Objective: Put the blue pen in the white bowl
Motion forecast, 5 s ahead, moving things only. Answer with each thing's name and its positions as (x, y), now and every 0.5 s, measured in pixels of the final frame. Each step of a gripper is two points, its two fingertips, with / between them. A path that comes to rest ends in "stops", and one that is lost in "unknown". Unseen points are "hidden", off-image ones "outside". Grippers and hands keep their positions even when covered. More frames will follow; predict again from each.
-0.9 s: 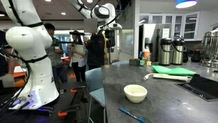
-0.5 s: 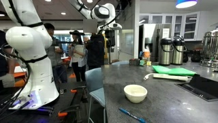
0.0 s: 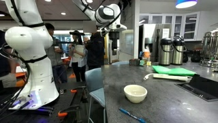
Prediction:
gripper: (115, 55)/(114, 55) (122, 66)/(125, 64) (118, 76)/(126, 73) (112, 86)/(122, 82) (108, 88)/(118, 84) (110, 90)/(120, 85) (115, 101)/(127, 93) (124, 113)/(134, 104) (134, 122)/(142, 111) outside/(143, 117) (143, 122)/(145, 120)

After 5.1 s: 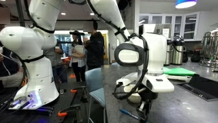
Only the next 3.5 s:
blue pen: (133, 115) (140, 109) (134, 89) (130, 82) (125, 85) (124, 87) (127, 88) (130, 90)
gripper: outside/(145, 121) (152, 117)/(153, 115) (146, 93)/(147, 91) (141, 84)/(141, 83) (134, 87)/(135, 86) (133, 90)/(133, 89) (137, 90)/(136, 89) (140, 93)/(140, 90)

